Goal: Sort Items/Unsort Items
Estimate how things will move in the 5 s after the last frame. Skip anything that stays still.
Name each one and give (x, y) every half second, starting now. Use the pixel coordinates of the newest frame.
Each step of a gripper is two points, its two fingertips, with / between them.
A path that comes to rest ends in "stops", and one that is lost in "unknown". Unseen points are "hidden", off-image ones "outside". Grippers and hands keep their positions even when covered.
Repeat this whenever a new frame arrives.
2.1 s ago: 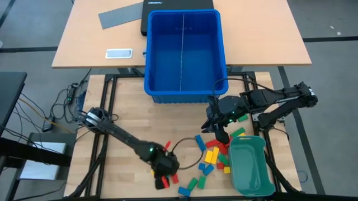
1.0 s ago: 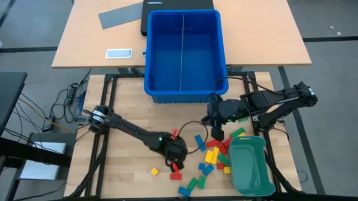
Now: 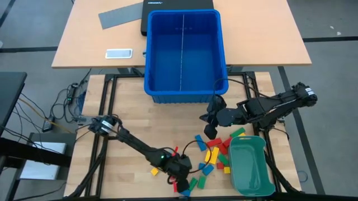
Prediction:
robot's left gripper: (188, 176)/(188, 176) (201, 149)/(201, 149) (200, 116)/(200, 116) (209, 109)/(209, 109) (180, 94)/(180, 94) (169, 93)/(169, 94) (168, 91)/(169, 91) (172, 94)/(173, 94) (177, 89)/(177, 89) stops
robot's right gripper: (200, 117)/(200, 117) (207, 104)/(207, 104) (210, 98)/(210, 98) (210, 99)/(210, 99) (207, 96)/(207, 96) (193, 95)/(193, 95) (192, 94)/(192, 94) (191, 95)/(191, 95) (189, 103)/(189, 103) (186, 125)/(186, 125) (192, 151)/(192, 147)

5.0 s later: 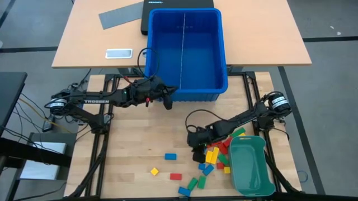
robot's right gripper: (192, 151)/(192, 147) (195, 139)/(201, 132) (196, 134)/(202, 129) (198, 132)/(201, 130) (198, 131)/(199, 130) (195, 134)/(200, 129) (194, 134)/(199, 130) (186, 143)/(189, 140) (183, 145)/(183, 145) (180, 145)/(181, 145) (176, 140)/(176, 140)

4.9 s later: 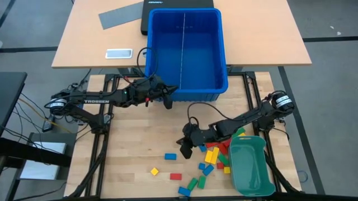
robot's left gripper: (178, 86)/(178, 86) (178, 86)/(178, 86) (178, 86)/(178, 86) (178, 86)/(178, 86) (178, 86)/(178, 86) (179, 84)/(179, 85) (179, 80)/(180, 81) (182, 102)/(182, 102) (161, 138)/(161, 138) (136, 160)/(136, 160) (137, 166)/(137, 166)
robot's right gripper: (177, 142)/(177, 142) (176, 140)/(176, 140) (179, 137)/(180, 136) (198, 137)/(204, 132) (197, 137)/(202, 133) (197, 141)/(203, 136) (199, 141)/(204, 136) (197, 141)/(201, 136) (193, 143)/(198, 137) (191, 143)/(195, 138) (190, 145)/(194, 140)

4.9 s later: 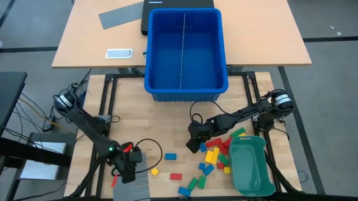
gray slotted divider sheet: (131, 182) (133, 179) (134, 177) (135, 175) (135, 175) (135, 175) (135, 175) (135, 175) (135, 175) (136, 173) (136, 172)
robot's left gripper: (136, 166)/(136, 166) (136, 160)/(136, 160) (143, 152)/(143, 152) (133, 167)/(133, 167) (131, 195)/(131, 195) outside outside outside outside outside outside
robot's right gripper: (190, 144)/(194, 139) (191, 147)/(195, 142) (186, 144)/(189, 139) (167, 157)/(170, 151) (175, 171)/(177, 162) (180, 175)/(180, 166) (181, 175)/(180, 166) (180, 174)/(180, 165) (180, 171)/(180, 162) stops

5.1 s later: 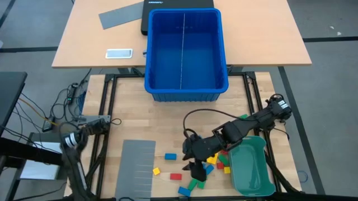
gray slotted divider sheet: (136, 172) (136, 172) (136, 172) (136, 172) (136, 172) (137, 172) (141, 172) (146, 171) stops
small yellow cube: (156, 171) (156, 171) (156, 171) (156, 171) (157, 171) (157, 171) (162, 171) (166, 171) stops
robot's left gripper: outside outside (101, 190)/(101, 190) (117, 183)/(117, 183) (107, 196)/(107, 196) (114, 190)/(114, 190) (123, 192)/(123, 192) (127, 190)/(127, 190) (128, 190)/(128, 190) stops
robot's right gripper: (185, 171)/(184, 162) outside/(187, 197) outside outside outside outside outside outside outside outside outside

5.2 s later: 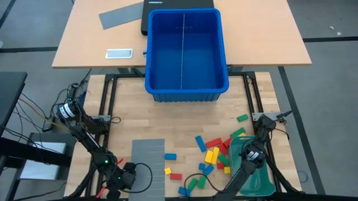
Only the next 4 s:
robot's left gripper: (130, 190)/(130, 190) (131, 190)/(131, 190) (132, 190)/(132, 190) (132, 192)/(132, 192) (139, 187)/(139, 187) (140, 160)/(140, 160) (135, 156)/(135, 156) (134, 153)/(134, 153) (139, 148)/(139, 148)
robot's right gripper: outside outside outside outside (154, 188)/(154, 187) (155, 151)/(155, 151) (161, 138)/(162, 137) (163, 143)/(166, 138) (164, 145)/(167, 141)

